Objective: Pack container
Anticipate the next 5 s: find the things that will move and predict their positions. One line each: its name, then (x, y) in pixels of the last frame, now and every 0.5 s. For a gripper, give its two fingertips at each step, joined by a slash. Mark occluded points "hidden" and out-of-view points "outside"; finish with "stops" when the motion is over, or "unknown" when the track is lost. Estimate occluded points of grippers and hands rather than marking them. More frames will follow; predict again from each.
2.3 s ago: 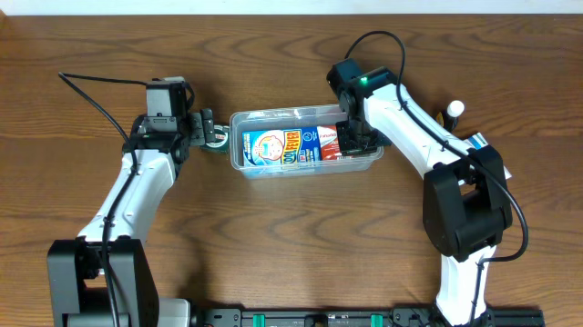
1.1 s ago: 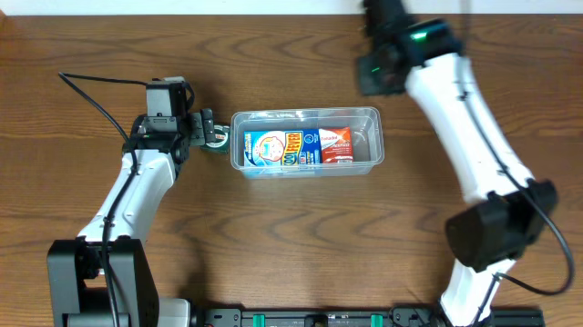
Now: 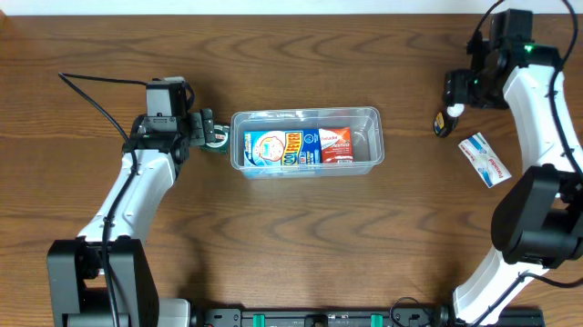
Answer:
dark bottle with white cap: (448, 120) (448, 120) (447, 120) (446, 120) (445, 123) (426, 110) (389, 103) (365, 109) (364, 121) (363, 133) (363, 136)
right gripper: (448, 94)/(499, 96) (442, 101)/(479, 102) (440, 105)/(468, 106) (438, 109)/(459, 110) (440, 111)/(456, 112) (421, 97)/(437, 96) (383, 90)/(399, 88) (357, 96)/(374, 93) (355, 109)/(372, 106) (354, 123)/(370, 120) (355, 126)/(371, 124)

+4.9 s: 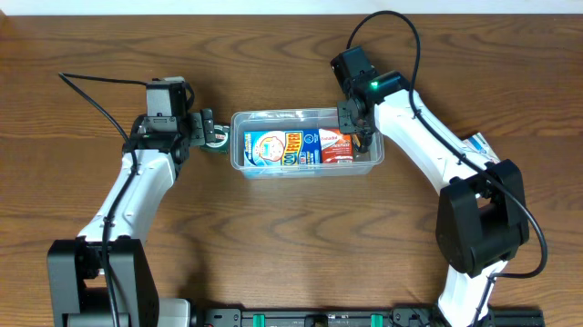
right gripper: (355, 126)/(371, 124) (354, 126)/(372, 124) (382, 114)/(416, 112) (448, 106)/(496, 112) (472, 143)/(517, 153) (461, 161)/(509, 160) (459, 161)/(504, 167) (469, 160)/(499, 166) (472, 158)/(496, 165) stops

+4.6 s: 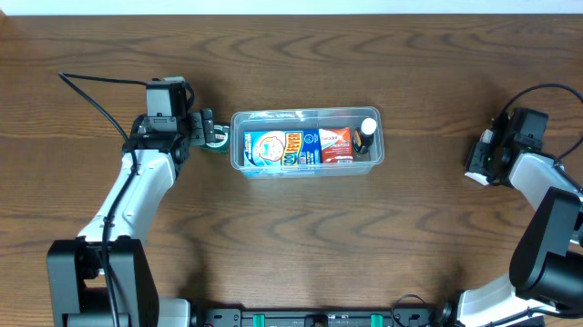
white and blue Panadol box: (485, 158) (484, 158) (422, 156) (361, 154) (300, 153) (302, 153) (302, 153) (302, 153) (302, 153) (304, 153) (309, 153)
left gripper: (151, 129)/(210, 127) (151, 129)/(210, 127) (151, 129)/(210, 127) (151, 129)/(210, 127) (151, 129)/(210, 127) (151, 129)/(210, 127) (151, 129)/(210, 127) (151, 129)/(210, 127) (155, 131)/(213, 129) (161, 132)/(218, 133) (169, 132)/(225, 138)
right gripper: (473, 158)/(496, 164) (473, 158)/(495, 164) (414, 152)/(435, 161) (356, 145)/(375, 158) (297, 139)/(315, 155) (321, 116)/(350, 133) (388, 106)/(429, 117) (455, 95)/(508, 101) stops

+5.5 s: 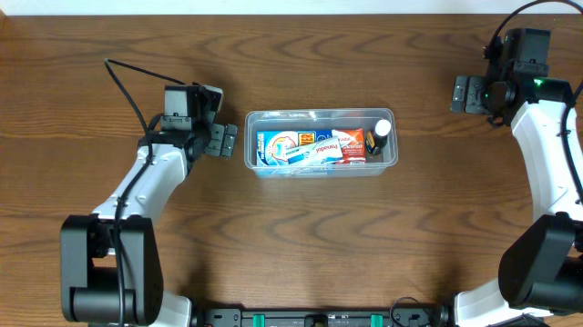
left gripper: (177, 133)/(231, 142) (184, 134)/(230, 143) (191, 136)/(228, 144) (198, 138)/(226, 144) (185, 126)/(214, 130) (204, 130)/(234, 134) (238, 141)/(267, 146) (252, 144)/(280, 150) stops

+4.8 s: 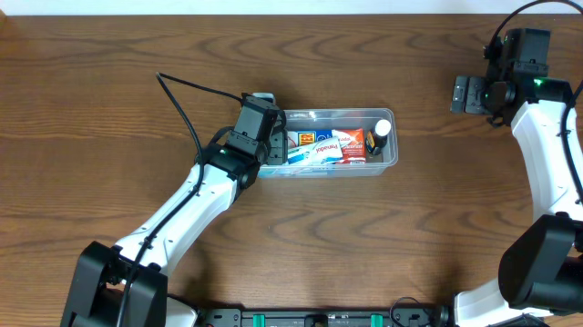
left gripper: (255, 145)/(283, 148) (255, 145)/(283, 148) (251, 144)/(287, 147) (234, 131)/(273, 137) (190, 130)/(240, 126) (146, 130)/(206, 114) (137, 130)/(200, 112) stops
right gripper: (455, 95)/(508, 101) (455, 95)/(508, 101) (455, 95)/(508, 101) (455, 95)/(508, 101) (455, 95)/(508, 101) (455, 95)/(508, 101) (455, 95)/(508, 101) (455, 95)/(508, 101) (460, 93)/(516, 98) (474, 106)/(538, 108) (485, 146)/(566, 142)

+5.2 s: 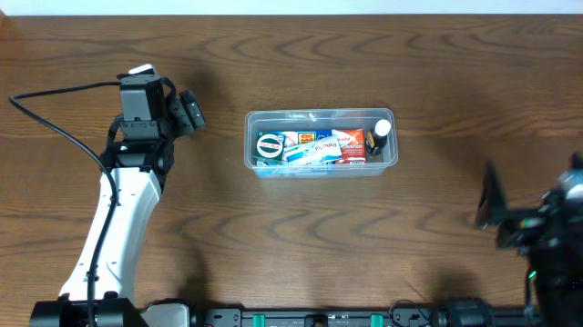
left gripper: (137, 130)/(200, 112) (137, 130)/(200, 112) (137, 130)/(200, 112) (137, 130)/(200, 112) (137, 130)/(200, 112) (137, 130)/(200, 112) (137, 130)/(200, 112) (134, 142)/(196, 124) (129, 164)/(191, 145) (132, 180)/(190, 163) (135, 193)/(188, 178)
right gripper: (489, 160)/(576, 153) (433, 177)/(499, 162) (416, 177)/(476, 164) (409, 184)/(466, 172) (406, 188)/(462, 176) stops

